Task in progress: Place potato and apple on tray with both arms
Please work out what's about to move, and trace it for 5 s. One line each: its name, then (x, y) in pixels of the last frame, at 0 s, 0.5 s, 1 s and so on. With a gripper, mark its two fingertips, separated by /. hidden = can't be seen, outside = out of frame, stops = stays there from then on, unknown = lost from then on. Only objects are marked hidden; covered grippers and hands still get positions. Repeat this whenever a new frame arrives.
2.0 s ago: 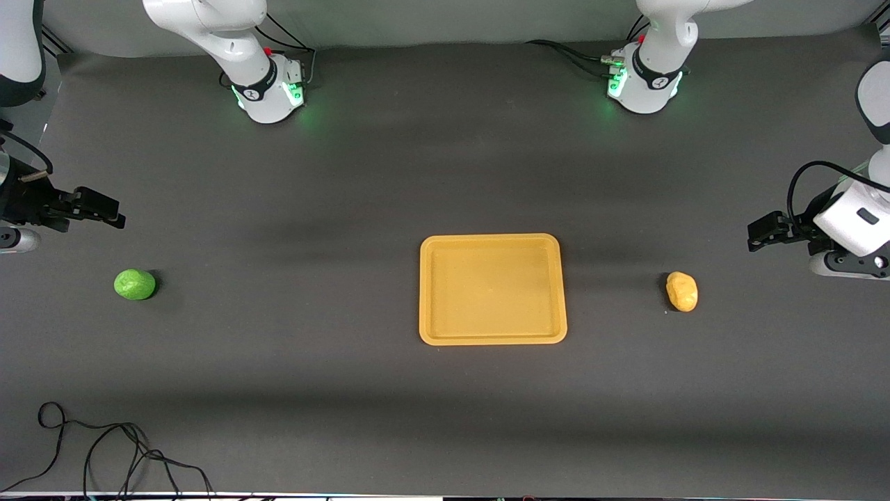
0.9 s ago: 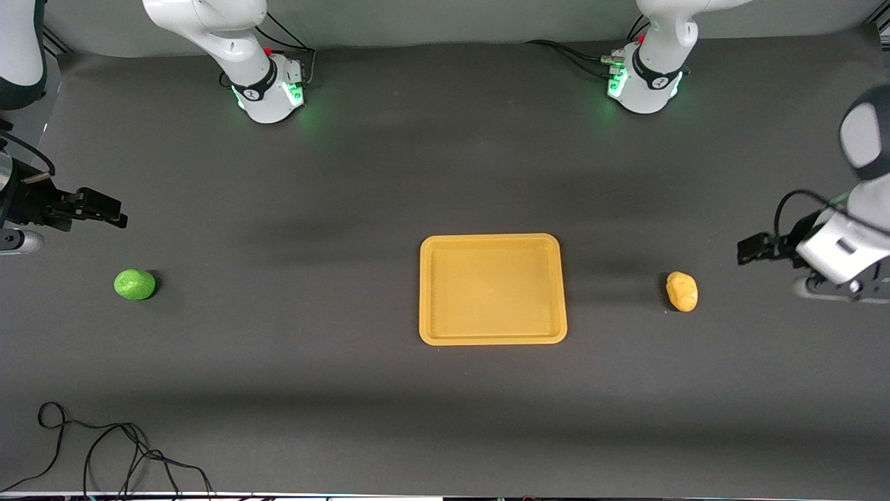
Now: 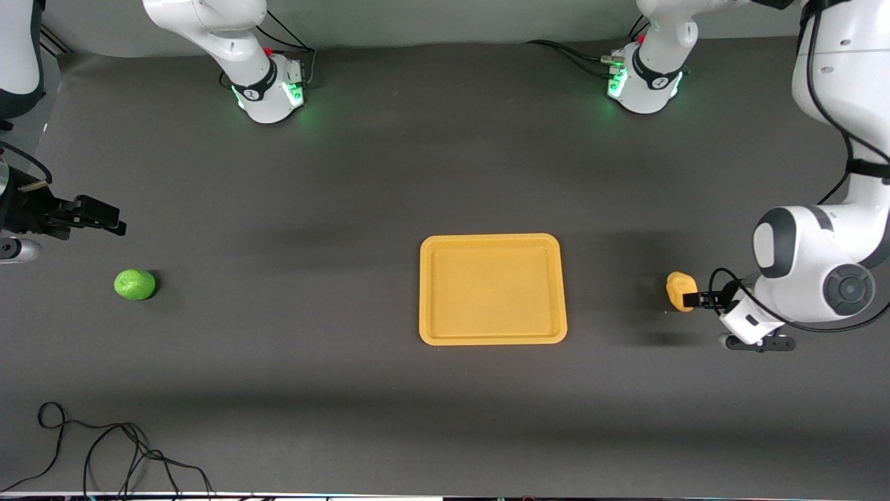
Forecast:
yellow potato: (681, 291) (681, 291) (684, 291) (679, 288) (585, 294) hidden hidden hidden hidden hidden (541, 292)
green apple: (135, 284) (135, 284) (135, 284) (135, 284) (135, 284) (135, 284) (135, 284) (135, 284) (132, 285) (112, 291) (92, 297)
robot's left gripper: (687, 302)/(725, 302) (675, 298)/(710, 297) (678, 298)/(699, 295) (676, 299)/(698, 294) (581, 305)/(602, 298) (531, 298)/(552, 295) (538, 300)/(559, 297) (533, 296)/(555, 293) (530, 297)/(565, 292) (603, 301)/(648, 291) (703, 271)/(754, 268)
robot's right gripper: (70, 234)/(121, 230) (70, 234)/(121, 228) (76, 226)/(127, 219) (78, 228)/(129, 221) (2, 232)/(55, 224) outside/(6, 215) (25, 263)/(68, 255) (81, 281)/(116, 274) (106, 286)/(140, 280) (115, 289)/(146, 284) (97, 306)/(125, 299)

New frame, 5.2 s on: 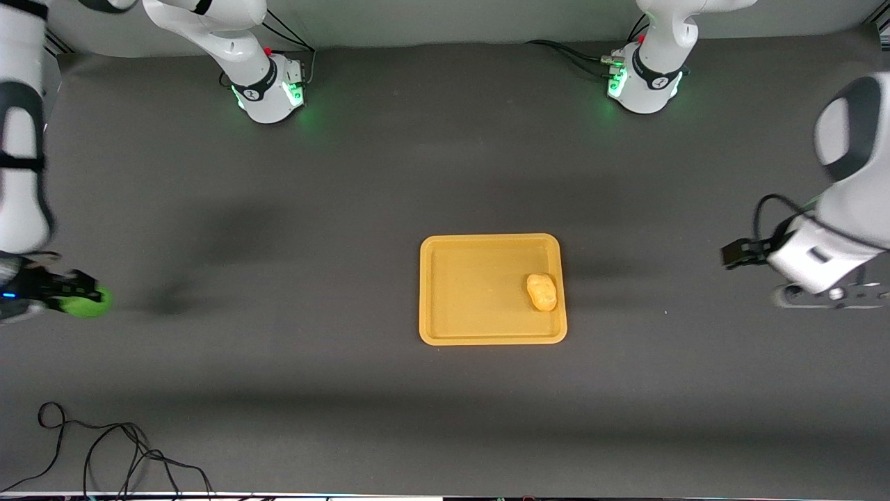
green apple: (85, 299) (94, 286) (199, 284) hidden hidden hidden hidden (478, 288) stops
robot's left gripper: (732, 264)/(785, 263) (764, 241)/(817, 242) (761, 241)/(818, 244) (760, 242)/(818, 246) stops
robot's right gripper: (65, 306)/(95, 297) outside/(39, 274) (164, 292)/(205, 283) (400, 246)/(436, 242) (470, 228)/(503, 224) (469, 274)/(498, 271) (469, 288)/(496, 285) (461, 289)/(500, 287) (409, 242)/(459, 245) (259, 226)/(315, 227) (125, 221)/(179, 218)

